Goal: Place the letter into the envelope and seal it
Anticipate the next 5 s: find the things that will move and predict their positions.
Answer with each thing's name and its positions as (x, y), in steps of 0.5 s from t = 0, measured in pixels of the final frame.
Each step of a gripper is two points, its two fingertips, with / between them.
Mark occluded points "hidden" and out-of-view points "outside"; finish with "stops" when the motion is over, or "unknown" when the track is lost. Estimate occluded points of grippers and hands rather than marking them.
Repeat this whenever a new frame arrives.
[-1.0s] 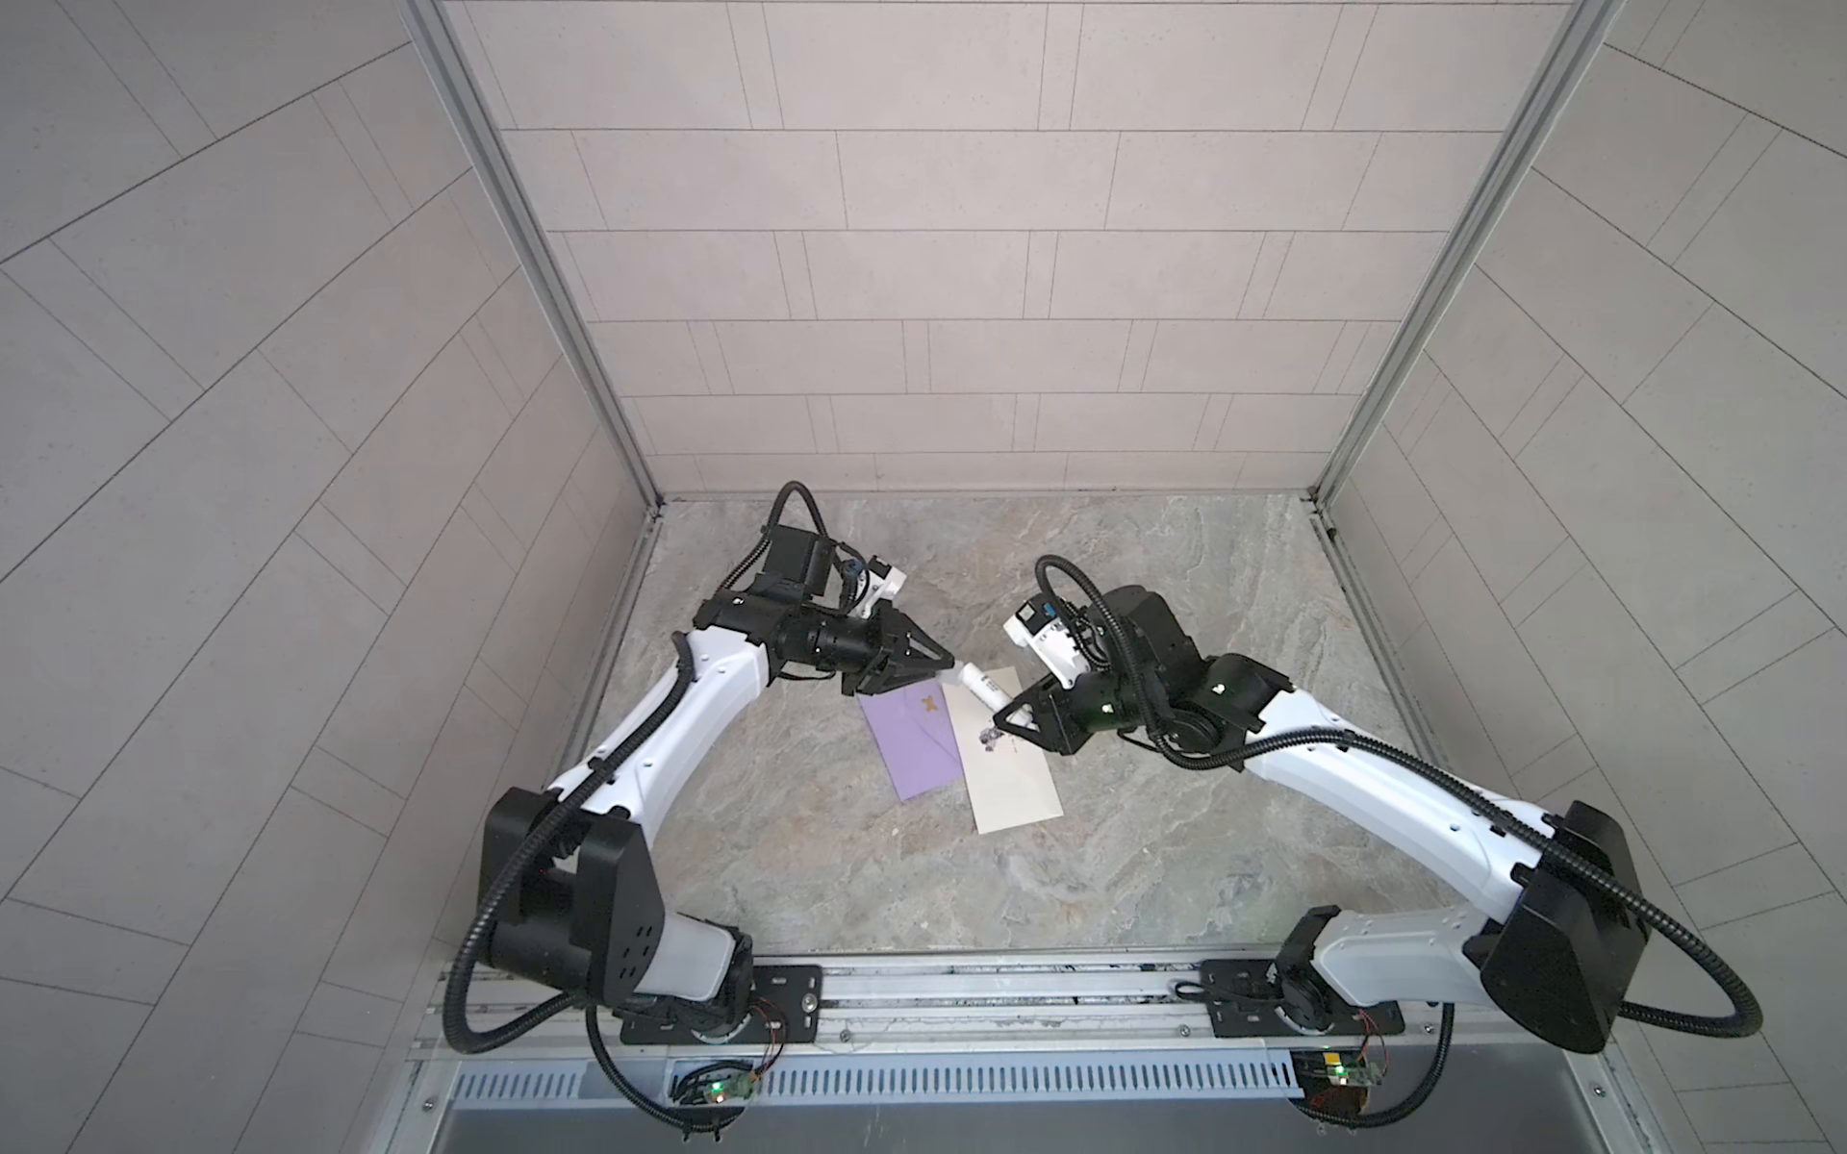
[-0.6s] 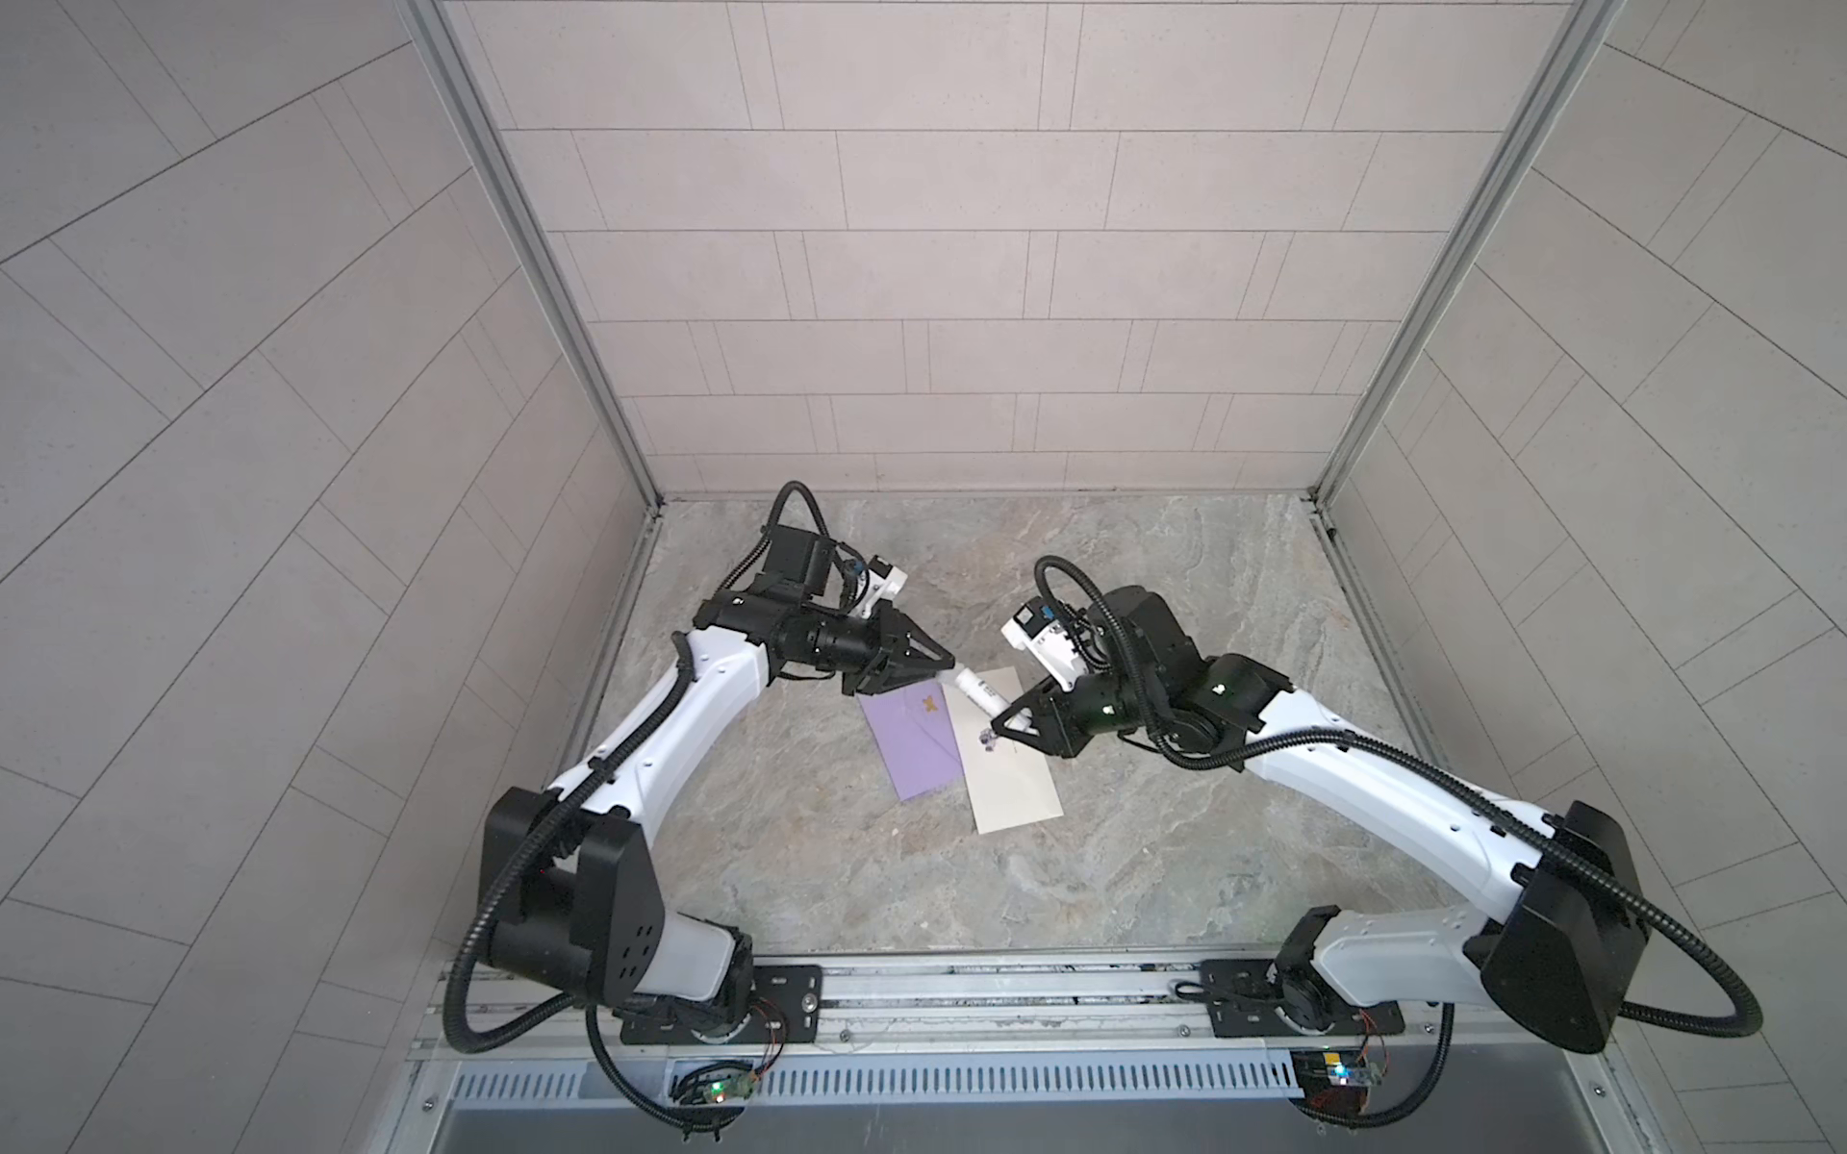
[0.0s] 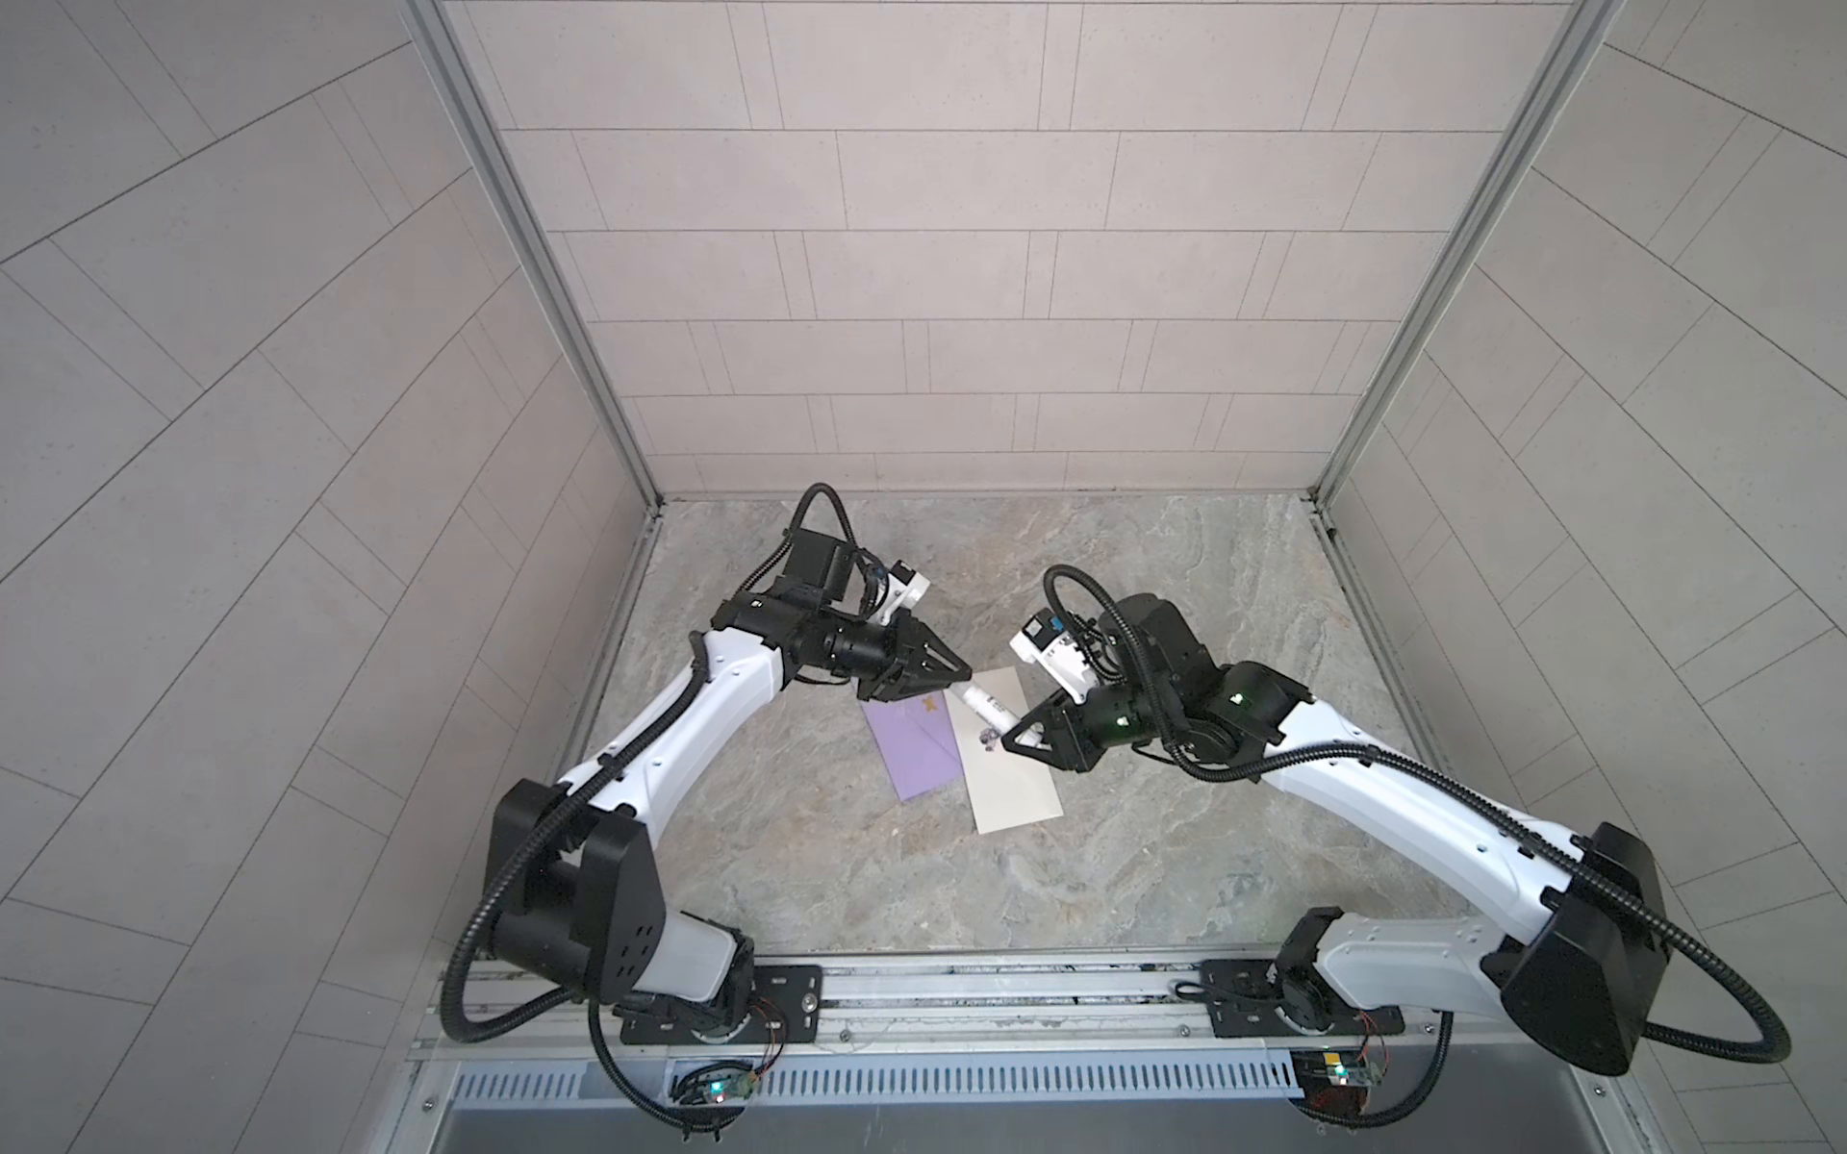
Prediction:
white glue stick: (993, 715) (996, 711) (998, 703) (1002, 688) (1007, 668) (996, 671) (965, 701) (945, 718) stops
left gripper: (967, 678)/(973, 669) (974, 674)/(980, 665) (979, 668)/(985, 660) (989, 675)/(995, 667) (1001, 688)/(1007, 680) (964, 699)/(972, 689) (872, 708)/(886, 695) (820, 714)/(838, 699) (805, 712)/(824, 697) (751, 708)/(776, 693) (679, 711)/(718, 694)
right gripper: (1001, 741)/(1019, 727) (1001, 737)/(1019, 723) (999, 732)/(1019, 717) (1001, 715)/(1021, 701) (1005, 693)/(1025, 680) (991, 694)/(1012, 683) (958, 722)/(980, 712) (937, 740)/(961, 731) (958, 725)/(986, 716) (1051, 703)/(1085, 694) (1211, 700)/(1251, 691)

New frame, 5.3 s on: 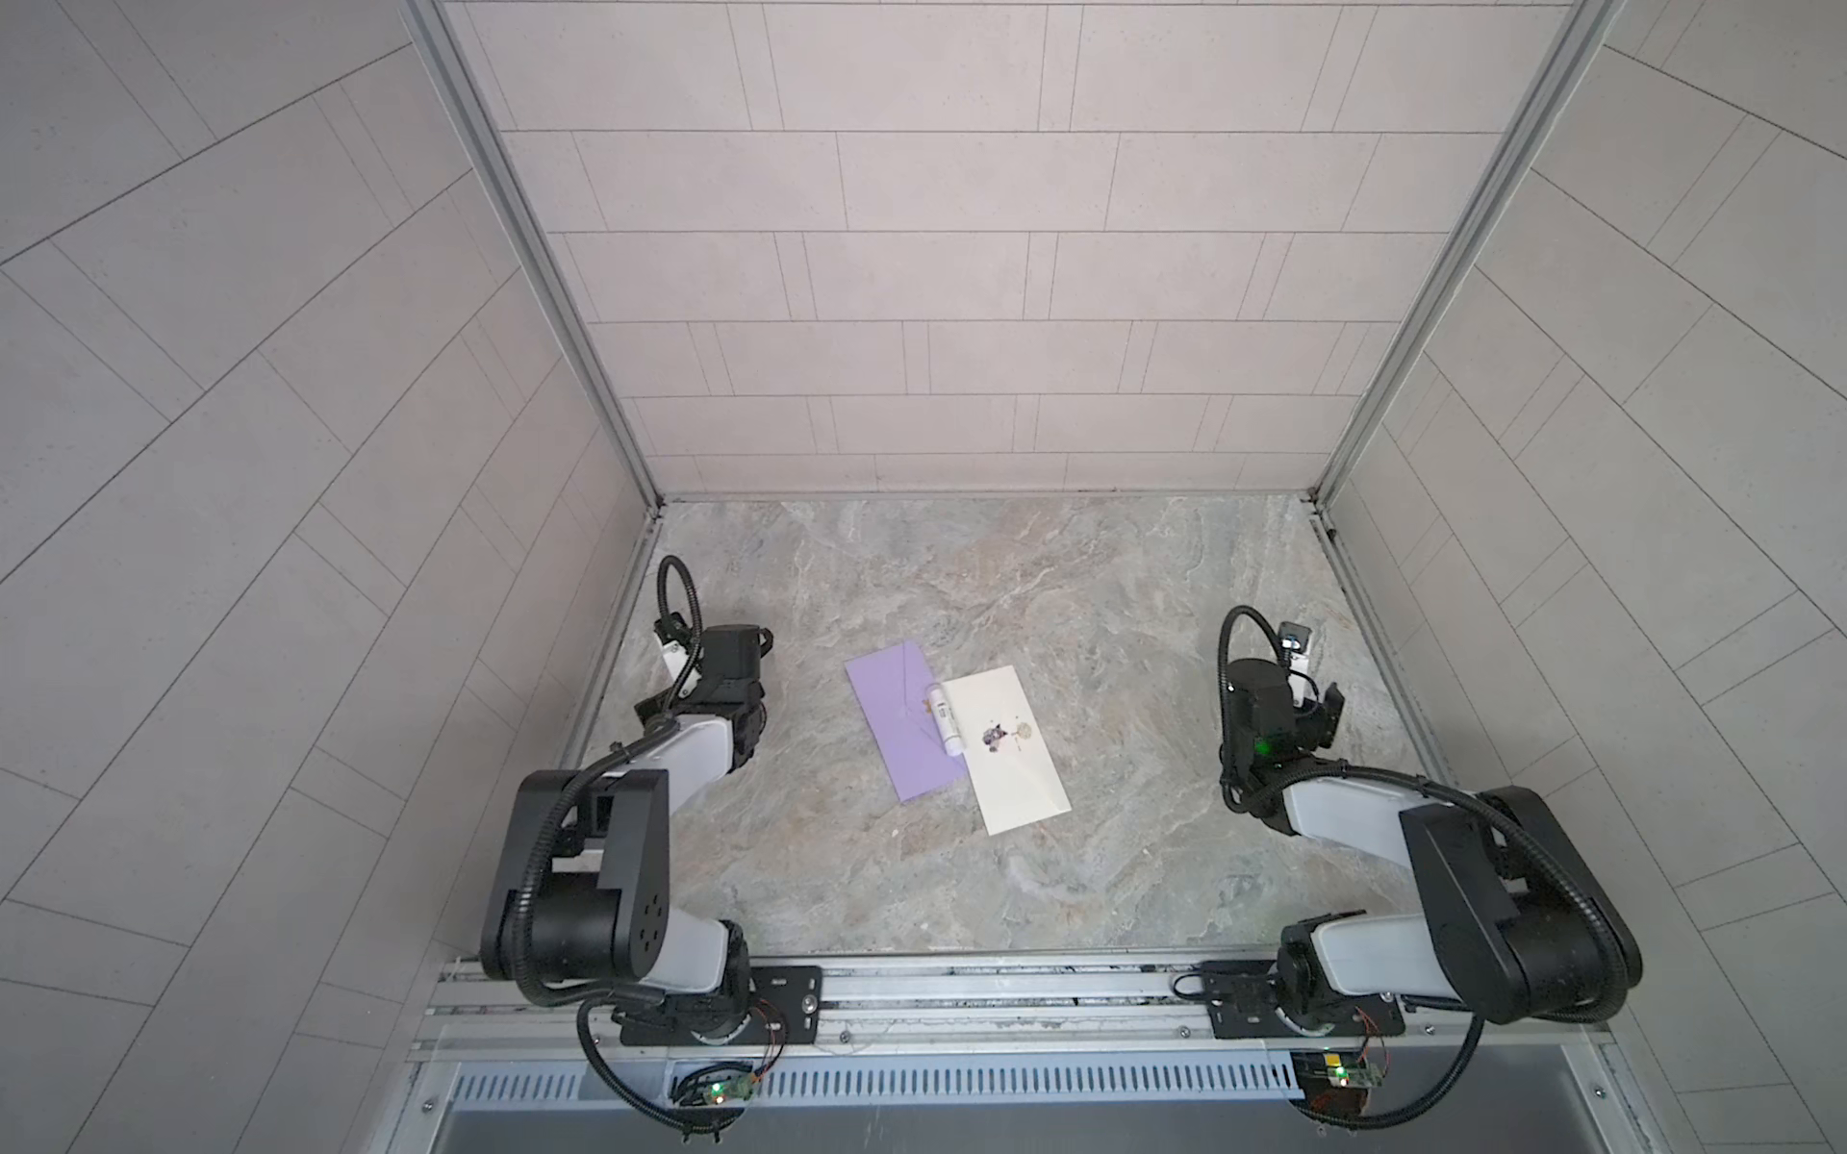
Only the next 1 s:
left gripper: (641, 713)/(687, 695) (651, 699)/(708, 674) (684, 675)/(788, 652)
right gripper: (1296, 698)/(1339, 690) (1193, 665)/(1291, 673) (1186, 661)/(1287, 666)

